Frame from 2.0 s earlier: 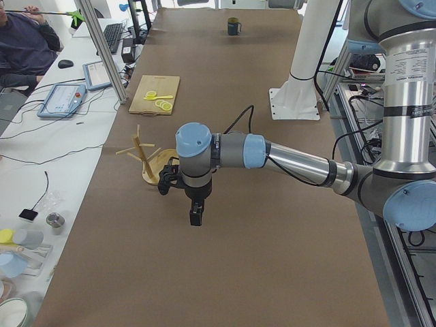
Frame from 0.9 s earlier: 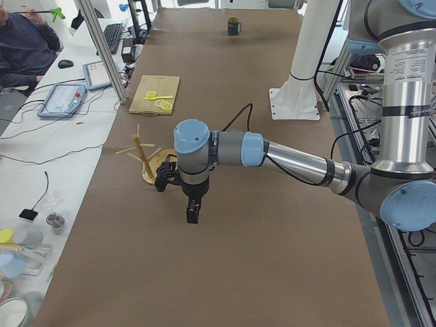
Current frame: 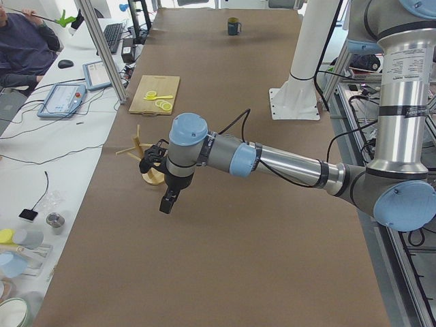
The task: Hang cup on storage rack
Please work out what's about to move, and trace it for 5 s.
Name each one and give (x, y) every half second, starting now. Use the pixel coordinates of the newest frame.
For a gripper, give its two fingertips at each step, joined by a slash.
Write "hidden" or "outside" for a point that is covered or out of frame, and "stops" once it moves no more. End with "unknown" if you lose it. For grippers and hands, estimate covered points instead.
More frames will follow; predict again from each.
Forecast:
dark teal mug: (234, 27) (234, 27) (234, 27) (234, 27) (234, 27) (234, 27) (234, 27) (232, 27) (227, 26) (216, 27) (205, 34)
robot's right gripper: (227, 1)/outside (227, 2)/outside (229, 7)/(227, 0) (230, 14)/(228, 8) (232, 19)/(228, 13) (234, 22)/(230, 17) (233, 23)/(231, 20) (231, 23)/(231, 22) (227, 22)/(226, 22) (217, 21)/(217, 21) (205, 26)/(206, 26)

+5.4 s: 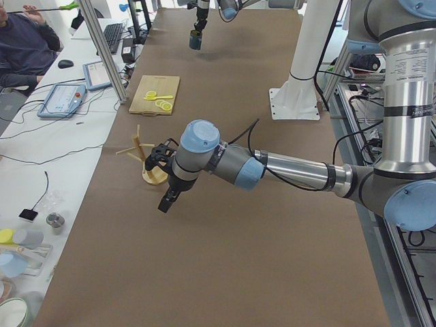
dark teal mug: (196, 40) (197, 58) (201, 72) (206, 86) (211, 95) (212, 96) (213, 97) (214, 97) (214, 97) hidden hidden
robot's left gripper: (164, 209)/(179, 189) (165, 210)/(179, 190) (165, 211)/(179, 191) (166, 212)/(180, 192) (166, 212)/(180, 192) (166, 211)/(180, 191) (166, 212)/(180, 191) (167, 201)/(181, 181) (172, 169)/(187, 151) (182, 147)/(196, 130) (189, 130)/(202, 116)
robot's right gripper: (199, 37)/(199, 37) (202, 54)/(202, 53) (209, 69)/(210, 68) (211, 83)/(212, 83) (217, 92)/(218, 92) (220, 95)/(221, 94) (212, 89)/(223, 87) (205, 72)/(217, 68) (197, 49)/(205, 42) (197, 31)/(201, 24) (206, 15)/(207, 7)

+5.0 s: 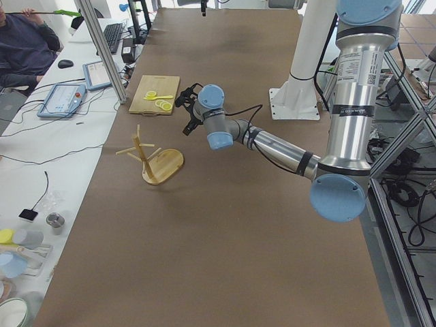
dark teal mug: hidden hidden hidden hidden hidden (214, 97) (214, 97) (214, 97) (214, 96) (212, 94) (205, 85)
robot's left gripper: (188, 131)/(201, 117) (194, 122)/(206, 111) (193, 118)/(205, 109) (202, 118)/(213, 109) (208, 114)/(217, 107) (207, 111)/(215, 105) (206, 109)/(211, 105) (206, 108)/(210, 105) (207, 107)/(209, 106) (208, 103)/(208, 102) (204, 100)/(205, 99)
robot's right gripper: (205, 16)/(206, 8) (216, 8)/(216, 1) (221, 8)/(221, 1) stops

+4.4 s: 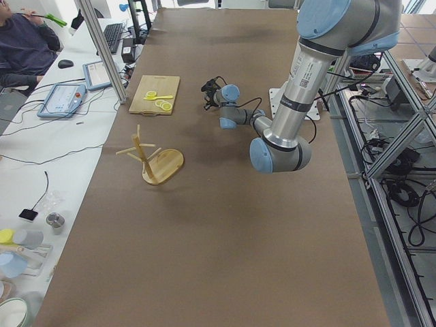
dark teal mug: (213, 95) (207, 87) (200, 78) (189, 73) (172, 73) (154, 73) (149, 87) (144, 102) (141, 112) (139, 119) (137, 127)
robot's left gripper: (208, 104)/(208, 104) (205, 100)/(206, 100) (203, 92)/(203, 91) (196, 82)/(196, 81) (183, 76)/(183, 75) (164, 76)/(163, 76) (153, 91)/(153, 91) (152, 102)/(151, 102) (149, 107)/(148, 107) (145, 116)/(144, 116) (146, 124)/(145, 124)

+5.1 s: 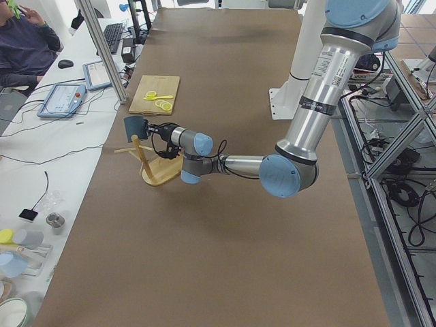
robot's left gripper: (146, 124)/(145, 124) (146, 124)/(145, 124) (147, 125)/(145, 124) (152, 126)/(142, 124) (157, 124)/(142, 120) (162, 123)/(148, 119) (169, 118)/(155, 113) (180, 108)/(167, 100) (185, 108)/(177, 94) (185, 110)/(185, 91) (189, 120)/(196, 101)

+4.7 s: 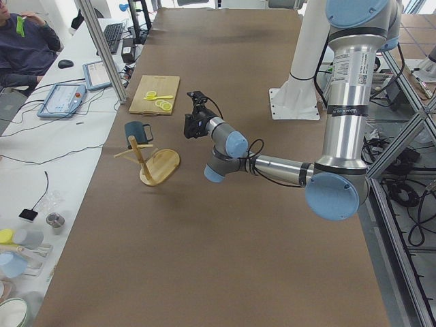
robot's left gripper: (187, 113)/(189, 94) (188, 122)/(198, 104) (186, 129)/(199, 112) (175, 138)/(192, 125) (157, 154)/(177, 146) (142, 182)/(164, 178) (151, 225)/(173, 215) (163, 242)/(178, 222) (186, 247)/(194, 223) (207, 249)/(212, 223) (211, 259)/(215, 233)

